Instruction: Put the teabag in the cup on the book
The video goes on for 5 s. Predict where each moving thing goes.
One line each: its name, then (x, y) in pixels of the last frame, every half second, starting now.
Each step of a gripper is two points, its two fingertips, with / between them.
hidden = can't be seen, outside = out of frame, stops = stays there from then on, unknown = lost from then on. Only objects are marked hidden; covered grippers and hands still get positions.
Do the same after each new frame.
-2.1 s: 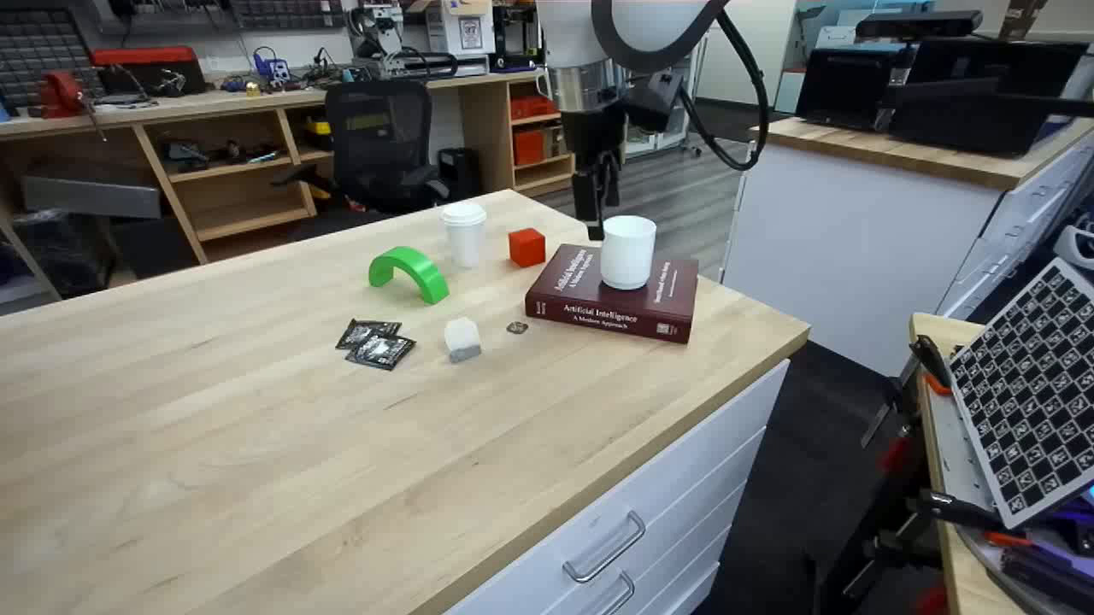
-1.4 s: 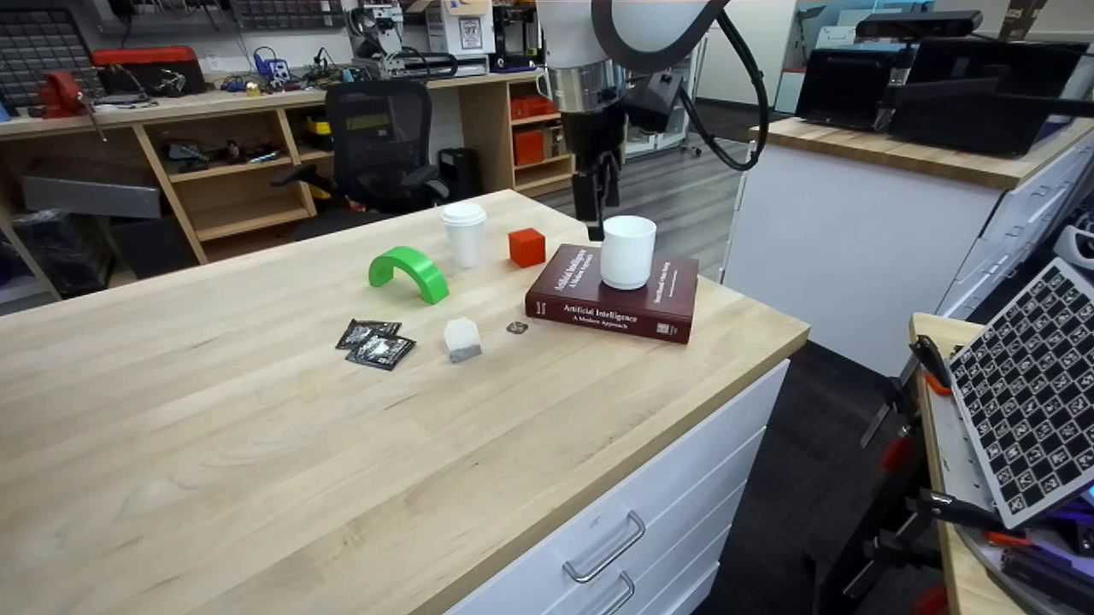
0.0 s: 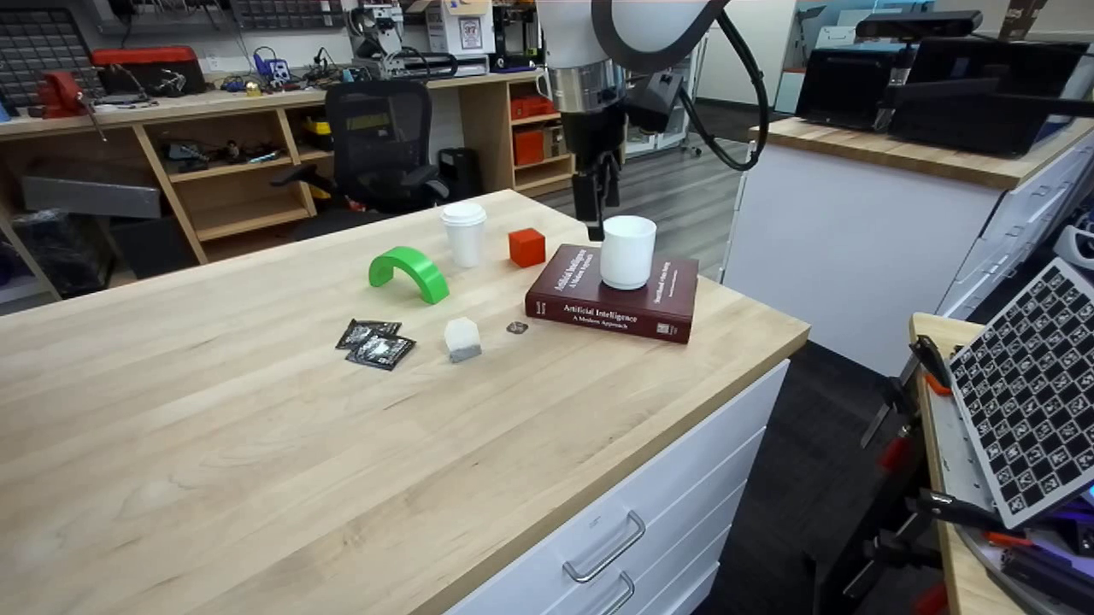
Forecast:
gripper: (612, 206)/(598, 238) (612, 206)/(598, 238) (612, 206)/(598, 238) (606, 201)/(593, 233) (588, 204)/(576, 236) (548, 246)/(543, 279) (521, 262)/(525, 292) (511, 290)/(524, 319) (481, 305)/(498, 335) (477, 304)/(497, 331) (473, 324)/(500, 348)

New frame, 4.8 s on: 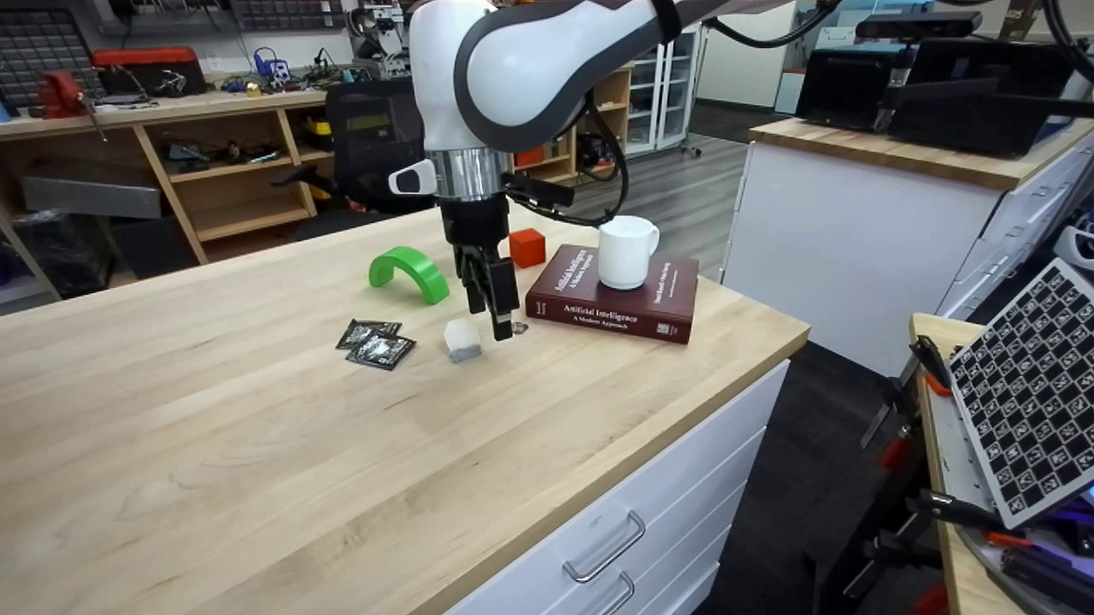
white teabag with tag: (462, 340) (462, 340) (467, 342) (475, 346) (467, 326) (425, 239) (459, 183) (493, 132) (528, 144) (564, 156) (598, 173)
gripper: (480, 313)/(504, 338) (469, 339)/(497, 363) (471, 348)/(487, 364) (482, 348)/(486, 351) (479, 336)/(480, 337) (426, 239)/(426, 240) (449, 141)/(449, 142) (497, 137)/(497, 138) (525, 148)/(524, 148) (569, 161)/(569, 161) (603, 175)/(603, 176)

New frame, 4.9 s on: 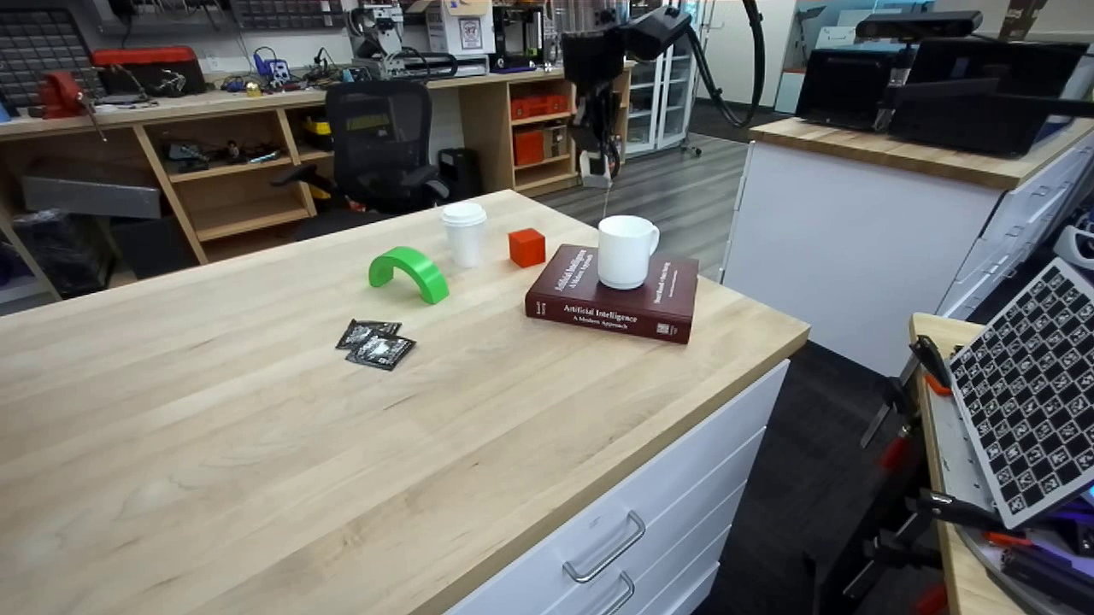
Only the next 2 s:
white teabag with tag: (595, 169) (622, 196) hidden hidden hidden
gripper: (598, 171)/(598, 172) (627, 198)/(627, 199) stops

